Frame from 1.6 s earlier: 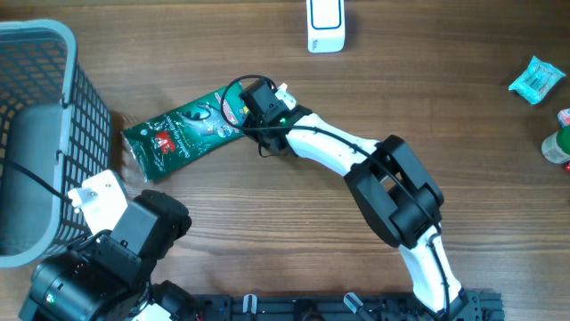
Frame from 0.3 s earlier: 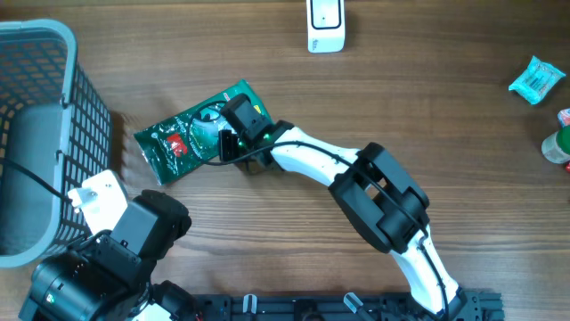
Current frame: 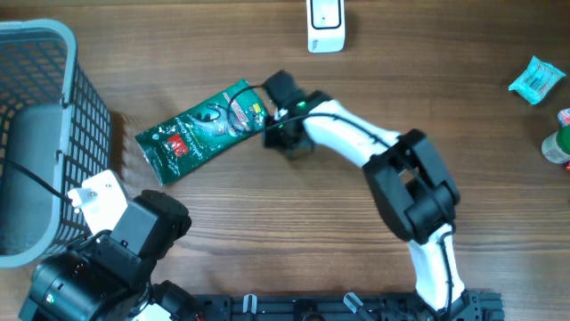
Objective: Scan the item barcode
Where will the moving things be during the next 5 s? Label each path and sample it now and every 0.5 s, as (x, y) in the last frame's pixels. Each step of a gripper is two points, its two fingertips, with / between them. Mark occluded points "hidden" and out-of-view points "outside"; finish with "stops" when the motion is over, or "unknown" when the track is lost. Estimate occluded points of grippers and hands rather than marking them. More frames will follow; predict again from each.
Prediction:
green 3M gloves packet: (203, 132) (206, 133) (233, 139) (298, 144) (350, 148) (354, 150) (354, 150) (322, 153) (310, 153) (298, 152) (292, 155)
robot's right gripper: (270, 139)/(270, 139) (197, 131)/(200, 131) (248, 147)/(249, 147) (310, 103)/(311, 103) (303, 189)/(303, 189) (306, 146)/(344, 144) (318, 149)/(353, 149) (314, 158)/(315, 158) (280, 140)/(280, 140) (279, 134)/(279, 135) (291, 173)/(291, 173)

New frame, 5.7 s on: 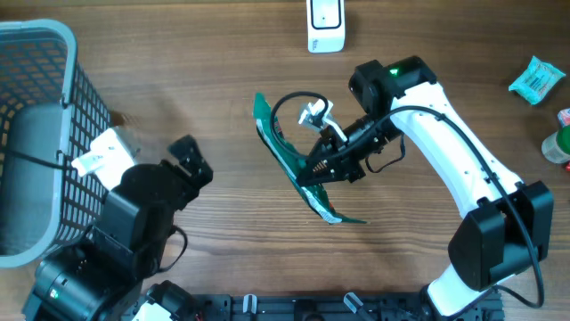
green 3M gloves packet: (298, 165) (292, 167) (295, 161) (296, 152) (291, 157) (286, 166) (274, 167) (259, 160) (261, 145) (273, 134) (276, 131)
robot's left gripper: (147, 170)/(192, 139) (206, 111)/(237, 83) (266, 127)/(274, 111) (257, 160)/(276, 139) (250, 153)/(265, 139) (227, 148)/(243, 131) (249, 140)/(251, 137) (227, 132)/(227, 132) (220, 106)/(220, 105) (228, 117)/(228, 116) (232, 121)/(232, 121)
robot's right gripper: (299, 181)/(299, 180) (295, 183)/(295, 182) (292, 171)/(291, 169) (300, 161)/(299, 160) (297, 170)/(296, 168) (295, 173)/(295, 172) (286, 175)/(285, 173) (277, 153)/(292, 115) (269, 165)/(282, 121) (273, 157)/(281, 109) (279, 151)/(286, 113)

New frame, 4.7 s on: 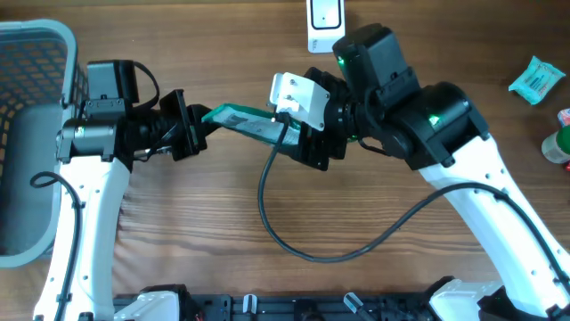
green 3M gloves packet: (278, 129) (275, 132) (272, 133) (281, 148) (312, 169) (340, 154) (372, 123) (368, 85) (365, 47) (431, 55) (519, 87)
small teal packet: (536, 80) (536, 80) (536, 80) (536, 80) (536, 80) (536, 80) (536, 80) (536, 80) (536, 80) (541, 82) (547, 85)
robot's left gripper: (228, 120)/(228, 119) (230, 121)/(230, 120) (226, 119)/(225, 118) (215, 147)/(217, 96) (142, 208)/(182, 171) (112, 253)/(157, 214) stops
robot's right gripper: (282, 150)/(291, 98) (281, 151)/(286, 128) (278, 149)/(281, 135) (293, 158)/(293, 158) (324, 184)/(325, 184) (327, 166)/(327, 165) (373, 125)/(374, 125) (386, 52)/(387, 52) (359, 34)/(359, 34) (402, 46)/(402, 46) (503, 95)/(522, 97)

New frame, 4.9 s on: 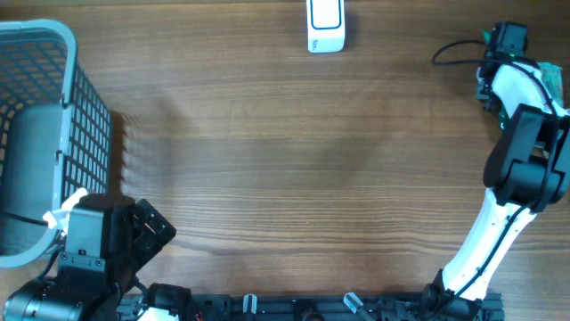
green 3M gloves packet: (521, 85) (511, 95) stops
robot's left gripper: (112, 253)/(157, 214) (112, 253)/(157, 214) (112, 253)/(157, 214) (112, 253)/(157, 214) (112, 253)/(157, 214) (112, 253)/(157, 214) (112, 253)/(157, 214) (112, 253)/(157, 214) (109, 208)/(150, 175) (149, 169)/(192, 161) (150, 173)/(194, 167)
robot's right gripper: (507, 93)/(509, 93) (478, 11)/(531, 22) (460, 64)/(507, 85) (451, 100)/(505, 104) (425, 160)/(478, 144) (417, 161)/(455, 160) (411, 165)/(456, 162) stops

